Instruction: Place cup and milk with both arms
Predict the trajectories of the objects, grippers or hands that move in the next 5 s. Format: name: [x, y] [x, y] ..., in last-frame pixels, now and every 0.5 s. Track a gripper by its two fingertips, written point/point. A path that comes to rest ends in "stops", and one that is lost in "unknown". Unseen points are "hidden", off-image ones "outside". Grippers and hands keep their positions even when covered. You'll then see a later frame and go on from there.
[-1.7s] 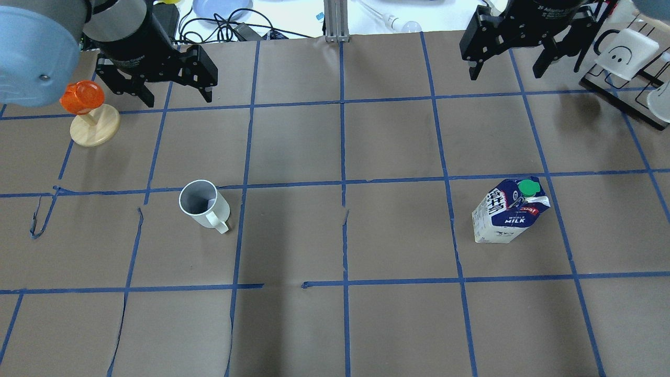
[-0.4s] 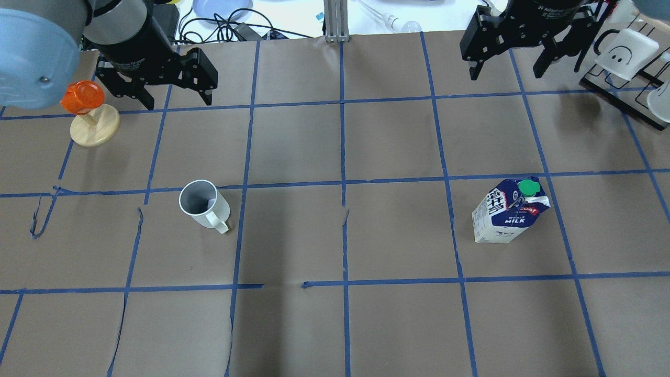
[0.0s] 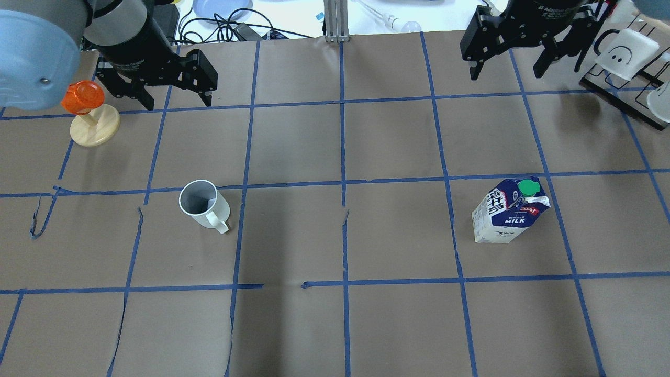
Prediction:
white mug: [204, 205] [204, 205] [204, 205] [204, 205] [205, 205] [206, 205] [213, 171] [249, 131] [297, 91] [325, 92] [342, 104]
robot's left gripper: [155, 107]/[207, 102] [140, 116]/[191, 114] [147, 161]/[191, 160] [159, 201]/[199, 199] [168, 205]/[203, 204] [185, 205]/[193, 205] [190, 175]/[192, 175] [222, 124]/[224, 123] [278, 94]/[280, 93] [307, 90]/[309, 89] [323, 103]/[325, 103]

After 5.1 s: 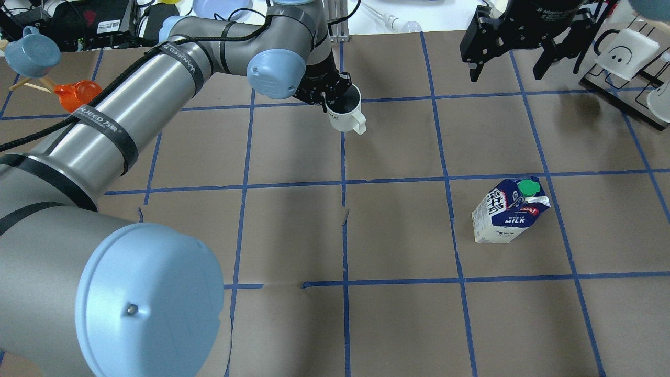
white mug: [345, 108] [351, 121] [336, 148] [337, 158] [338, 164] stops
blue and white milk carton: [508, 212] [508, 212] [508, 212] [508, 212] [508, 212] [508, 212] [508, 212] [508, 212] [511, 212] [515, 212] [507, 190]
robot's left gripper: [326, 107]/[327, 107] [333, 120]/[335, 120] [318, 144]/[319, 144] [315, 158]/[317, 158] [319, 161]/[321, 161] [321, 162]/[323, 162] [294, 129]/[318, 125] [206, 89]/[252, 83] [177, 83]/[226, 76] [162, 96]/[213, 93] [163, 97]/[214, 94]
robot's right gripper: [475, 77]/[534, 75] [475, 77]/[533, 75] [473, 78]/[531, 77] [473, 77]/[531, 76] [473, 88]/[530, 86] [480, 111]/[536, 105] [485, 137]/[538, 129] [502, 172]/[551, 167] [506, 204]/[551, 200] [511, 206]/[538, 205] [517, 187]/[536, 186]

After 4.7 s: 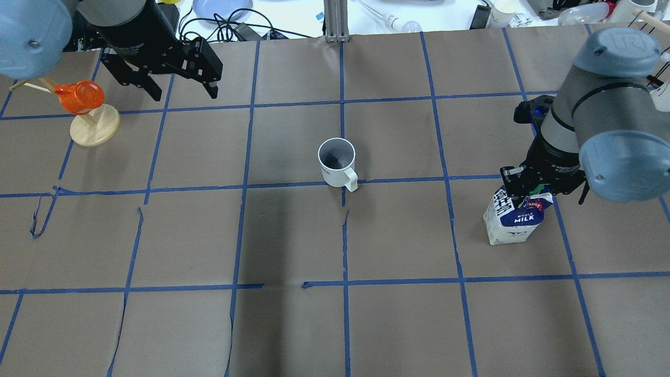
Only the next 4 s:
blue and white milk carton: [516, 213] [500, 173] [466, 142] [398, 138] [386, 153] [382, 158] stops
robot's right gripper: [515, 202]/[535, 202] [512, 163]/[531, 163] [450, 117]/[468, 117] [390, 124]/[407, 125] [378, 144]/[394, 145] [376, 135]/[404, 136] [418, 95]/[472, 96] [469, 95]/[532, 96] [471, 97]/[534, 97]

